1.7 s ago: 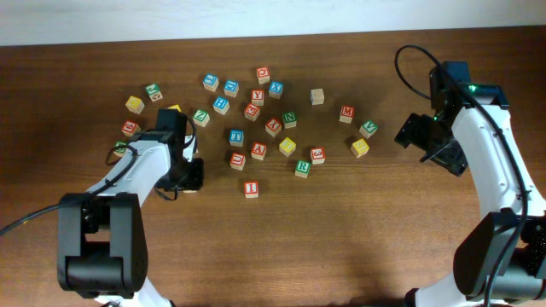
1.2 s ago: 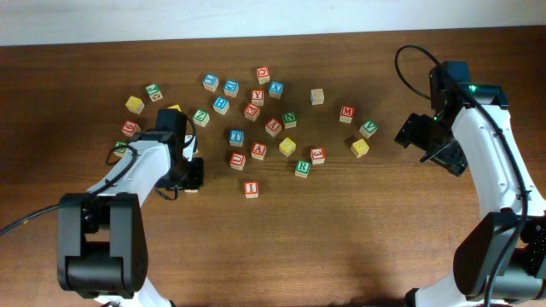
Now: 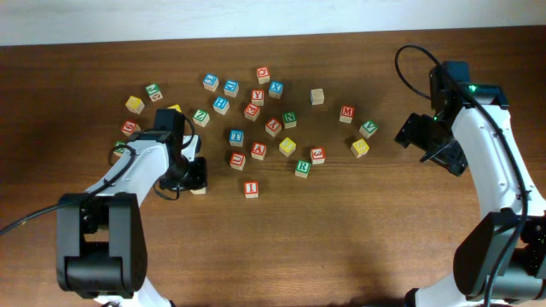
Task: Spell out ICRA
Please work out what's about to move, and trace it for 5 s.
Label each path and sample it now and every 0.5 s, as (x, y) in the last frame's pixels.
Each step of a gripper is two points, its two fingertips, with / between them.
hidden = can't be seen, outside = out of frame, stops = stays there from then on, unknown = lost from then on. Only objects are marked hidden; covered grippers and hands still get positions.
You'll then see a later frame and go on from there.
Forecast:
yellow letter C block: (198, 185) (246, 177) hidden (265, 187) (263, 189) stops
robot's left gripper: (194, 186)/(202, 185) (237, 168)/(243, 166) (267, 181)/(274, 180) (262, 187)/(268, 186) (258, 190)/(265, 189) (255, 191)/(261, 191) (255, 189)/(261, 188) (257, 189)/(264, 188) (254, 189)/(267, 188) (255, 182)/(273, 181) (239, 138)/(265, 134)

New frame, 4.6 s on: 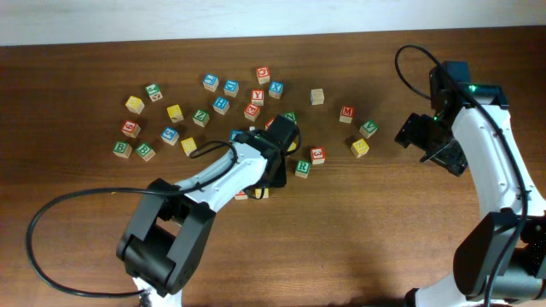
robot's left gripper: (253, 180)/(273, 178) (215, 136)/(245, 129) (161, 153)/(202, 133) (161, 154)/(202, 133) (161, 153)/(202, 133) (131, 167)/(168, 137) stops
robot's right gripper: (406, 146)/(444, 168) (406, 146)/(444, 168) (406, 146)/(444, 168) (385, 139)/(419, 164) (287, 152)/(324, 158) (285, 164)/(313, 170) (293, 163)/(314, 168) (296, 166)/(308, 168) (299, 167)/(306, 168) (291, 173)/(300, 173) (279, 184)/(287, 183)

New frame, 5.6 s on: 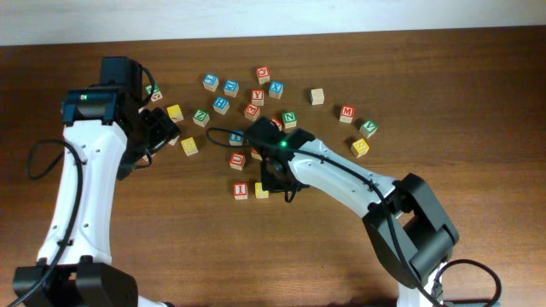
robot's right gripper: (278, 185)/(286, 184) (275, 188)/(284, 188) (276, 189)/(288, 188) (274, 188)/(289, 187) (276, 166)/(292, 166) (302, 172)/(308, 173) (301, 190)/(301, 190) (292, 188)/(292, 188) (285, 171)/(286, 171) (277, 178)/(277, 178) (292, 155)/(292, 155)

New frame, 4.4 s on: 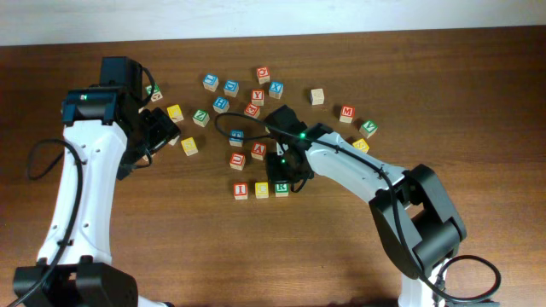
robot's left gripper: (131, 167)/(168, 138) (131, 167)/(168, 138) (131, 167)/(168, 138) (131, 167)/(168, 138) (222, 138)/(265, 135) (240, 143)/(270, 151) (250, 142)/(270, 148) (251, 149)/(267, 154) stops
robot's right gripper: (277, 177)/(278, 177) (285, 168)/(285, 168) (388, 133)/(427, 156) (407, 133)/(445, 158) stops

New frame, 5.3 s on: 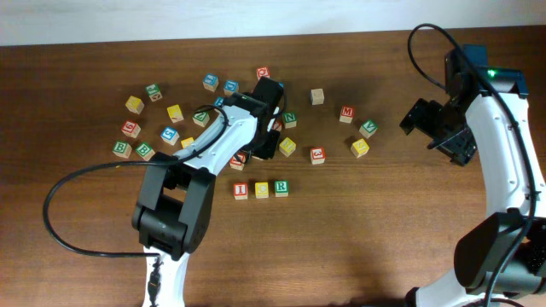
red letter A block: (258, 151) (266, 145) (294, 163) (305, 179) (307, 185) stops
robot's left gripper: (253, 149)/(264, 152) (254, 150)/(261, 152) (291, 163)/(299, 163) (295, 180)/(304, 179) (300, 188)/(310, 188) (295, 189)/(313, 188) (274, 138)/(295, 135) (174, 137)/(199, 129) (174, 161)/(200, 154) (183, 188)/(207, 180) (214, 186)/(214, 186)
robot's right gripper: (407, 133)/(445, 158) (407, 133)/(445, 158) (407, 133)/(445, 158) (407, 133)/(445, 158) (407, 133)/(445, 158) (407, 133)/(445, 158) (407, 133)/(445, 158) (407, 133)/(445, 158) (407, 133)/(445, 158) (405, 120)/(441, 145) (341, 183)/(341, 183)

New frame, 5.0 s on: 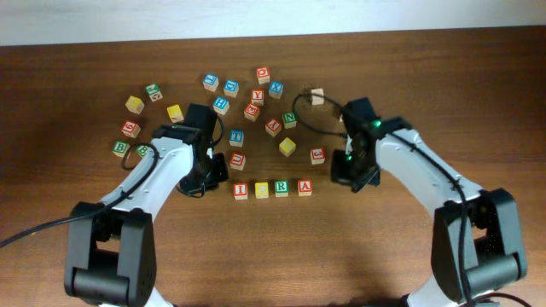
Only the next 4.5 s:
red letter I block: (241, 191) (241, 191) (241, 191) (241, 191) (244, 191) (250, 190) (251, 191) (252, 191) (255, 193) (257, 193)
red letter A block: (305, 187) (305, 187) (303, 187) (300, 188) (297, 188) (295, 188) (293, 190) (290, 191) (292, 191) (295, 192)
robot's left gripper: (214, 186)/(214, 186) (226, 195)/(226, 195) (232, 194)/(232, 194) (229, 193)/(229, 193) (236, 194)/(237, 194) (238, 190)/(239, 190) (240, 192)/(240, 191) (241, 191)/(241, 191) (243, 193)/(244, 192) (245, 193)/(247, 193)
robot's right gripper: (341, 183)/(341, 183) (319, 192)/(319, 192) (311, 190)/(312, 190) (309, 186)/(309, 186) (305, 188)/(306, 188) (301, 185)/(302, 185) (296, 188)/(296, 188) (298, 190)/(298, 190) (300, 189)/(300, 189) (303, 192)/(303, 192)

